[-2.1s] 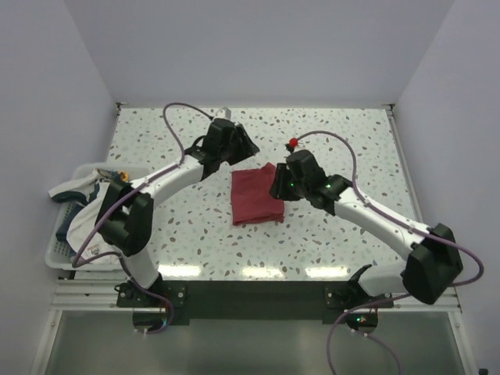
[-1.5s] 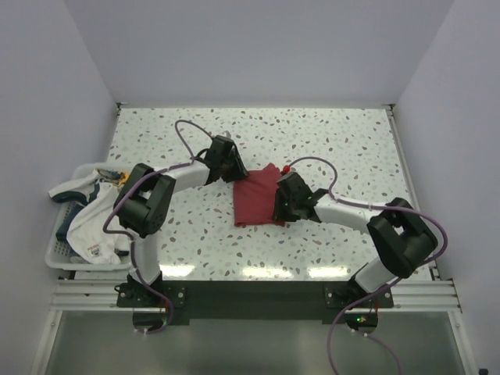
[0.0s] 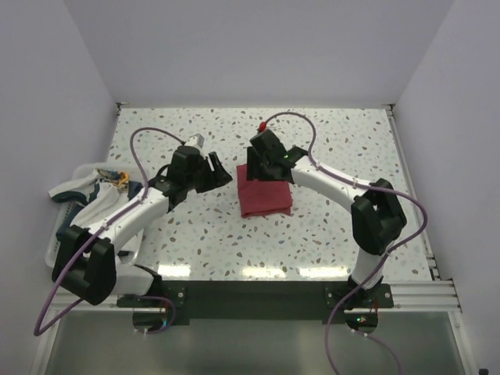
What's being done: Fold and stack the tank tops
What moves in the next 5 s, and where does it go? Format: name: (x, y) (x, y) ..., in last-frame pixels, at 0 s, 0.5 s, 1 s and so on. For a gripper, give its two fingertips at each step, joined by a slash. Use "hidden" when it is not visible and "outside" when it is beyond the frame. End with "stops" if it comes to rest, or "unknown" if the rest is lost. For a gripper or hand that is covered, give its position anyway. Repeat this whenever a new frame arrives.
red folded tank top: (264, 190) (264, 189) (265, 188) (292, 172) (327, 153) (348, 141) (358, 138) (363, 137) stops
robot's left gripper: (216, 183)/(231, 178) (211, 179)/(226, 174) (212, 180)/(227, 175) (213, 182)/(228, 178) (214, 183)/(229, 179) (215, 183)/(230, 181) (217, 184)/(232, 182) (217, 184)/(232, 182) (214, 179)/(230, 177) (189, 171)/(207, 164) (108, 201)/(120, 182)
robot's right gripper: (250, 176)/(267, 176) (252, 199)/(271, 199) (249, 200)/(270, 200) (278, 182)/(299, 184) (314, 161)/(335, 163) (337, 150)/(358, 153) (347, 149)/(367, 152) (351, 145)/(373, 149) (362, 123)/(388, 130) (269, 173)/(295, 171) (241, 201)/(266, 194)

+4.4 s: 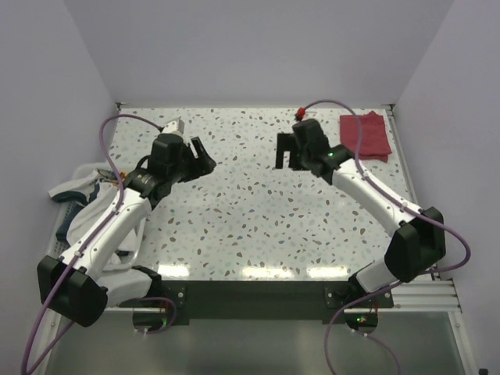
white printed tank top with navy trim: (95, 213) (97, 212) (98, 211) (102, 206) (133, 175) (258, 152) (280, 176) (287, 176) (287, 176) (282, 179) (256, 165)
robot's left gripper: (196, 169)/(214, 163) (113, 198)/(125, 180) (104, 211)/(112, 193) (105, 194)/(105, 194) (150, 106)/(150, 105) (245, 128)/(247, 128) (216, 164)/(232, 159) (199, 167)/(214, 161) (195, 166)/(209, 159) (194, 170)/(208, 164) (200, 173)/(212, 168)
robot's right gripper: (280, 160)/(307, 161) (242, 200)/(267, 193) (242, 203)/(267, 195) (243, 203)/(268, 195) (243, 175)/(270, 169) (283, 158)/(312, 159) (265, 204)/(290, 199) (242, 201)/(254, 196) (245, 200)/(253, 196) (247, 185)/(247, 185) (299, 128)/(299, 128)

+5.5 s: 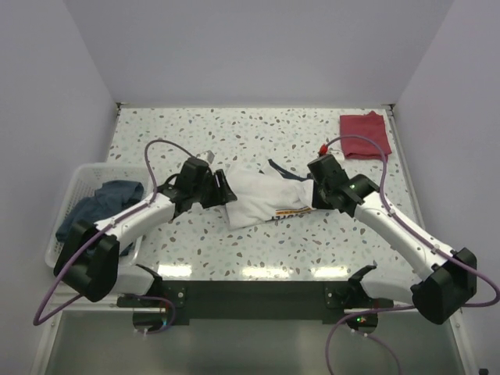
white printed tank top with navy trim: (267, 195) (267, 195) (273, 190) (274, 165) (266, 125) (266, 140) (264, 161) (262, 182) (261, 182) (262, 169) (263, 156)
robot's left gripper: (222, 201)/(235, 197) (223, 164)/(237, 159) (229, 170)/(239, 167) (237, 121)/(237, 121) (176, 43)/(176, 43) (195, 201)/(195, 200) (183, 216)/(194, 208) (179, 238)/(191, 230) (184, 247)/(193, 242) (192, 241)/(192, 241) (174, 145)/(174, 145)
robot's right gripper: (318, 201)/(318, 201) (324, 195)/(324, 195) (327, 187)/(327, 187) (310, 105)/(310, 105) (368, 52)/(368, 52) (335, 209)/(335, 209) (332, 218)/(332, 218) (332, 222)/(332, 222) (332, 224)/(332, 224) (332, 224)/(332, 224) (358, 152)/(358, 152)

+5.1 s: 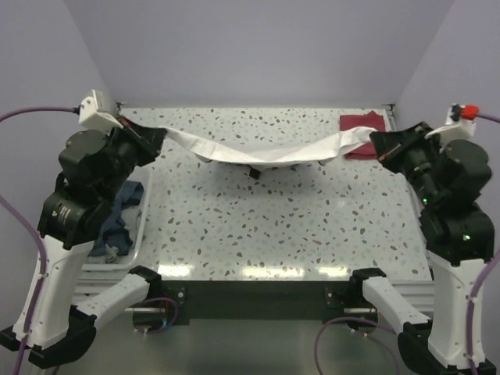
white printed tank top with navy trim: (263, 153) (264, 145) (258, 154) (249, 91) (253, 74) (258, 149) (260, 171) (262, 180) stops
robot's left gripper: (164, 129)/(164, 129) (85, 48)/(85, 48) (174, 23)/(174, 23) outside (153, 42)/(153, 42) (183, 166)/(183, 166) (187, 212)/(187, 212) (179, 229)/(186, 225) (181, 179)/(194, 172) (181, 138)/(193, 132) (150, 100)/(163, 92)
robot's right gripper: (374, 132)/(374, 132) (460, 63)/(460, 63) (358, 32)/(358, 32) (335, 14)/(335, 14) (346, 55)/(346, 55) (327, 181)/(327, 181) (331, 227)/(331, 227) (334, 244)/(343, 251) (279, 212)/(296, 215) (189, 224)/(199, 222) (181, 243)/(187, 241)

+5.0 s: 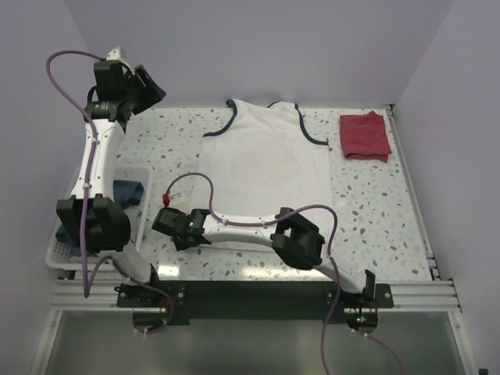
white printed tank top with navy trim: (262, 180) (262, 180) (264, 181) (272, 182) (272, 182) (271, 183) (255, 186) (248, 188) (257, 188) (259, 188) (261, 188)
robot's left gripper: (151, 101)/(164, 93) (156, 110)/(168, 102) (161, 121)/(173, 114) (194, 179)/(205, 172) (200, 171)/(209, 166) (204, 163)/(206, 162) (188, 159)/(188, 159) (179, 146)/(179, 146) (208, 143)/(208, 143) (219, 142)/(219, 142) (229, 150)/(229, 150)
robot's right gripper: (181, 243)/(187, 240) (179, 239)/(185, 237) (197, 246)/(197, 246) (232, 267)/(232, 267) (231, 267)/(231, 267) (221, 264)/(221, 264) (197, 270)/(197, 270) (187, 266)/(187, 266) (222, 252)/(222, 252) (242, 254)/(242, 254) (252, 263)/(253, 263)

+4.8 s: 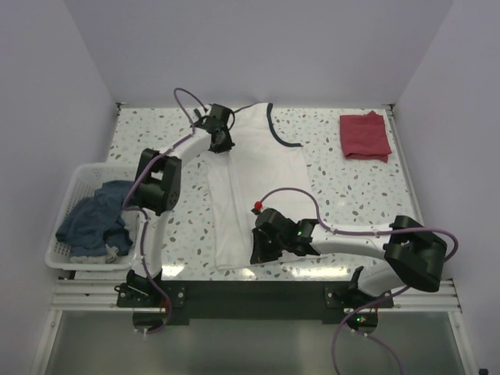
white printed tank top with navy trim: (261, 188) (261, 188) (261, 188) (259, 189) (248, 193) stops
robot's left gripper: (228, 149)/(228, 149) (224, 148)/(236, 145) (206, 142)/(210, 140) (208, 153)/(211, 152) (208, 144)/(217, 141) (205, 118)/(223, 113) (254, 189)/(269, 191) (280, 238)/(294, 244) (293, 260)/(304, 268) (294, 270)/(301, 275) (298, 271)/(298, 271)
robot's right gripper: (252, 263)/(252, 263) (256, 260)/(262, 259) (226, 238)/(230, 237) (222, 265)/(225, 262) (193, 263)/(199, 259) (220, 194)/(231, 190) (298, 159)/(308, 162) (296, 161)/(302, 162) stops

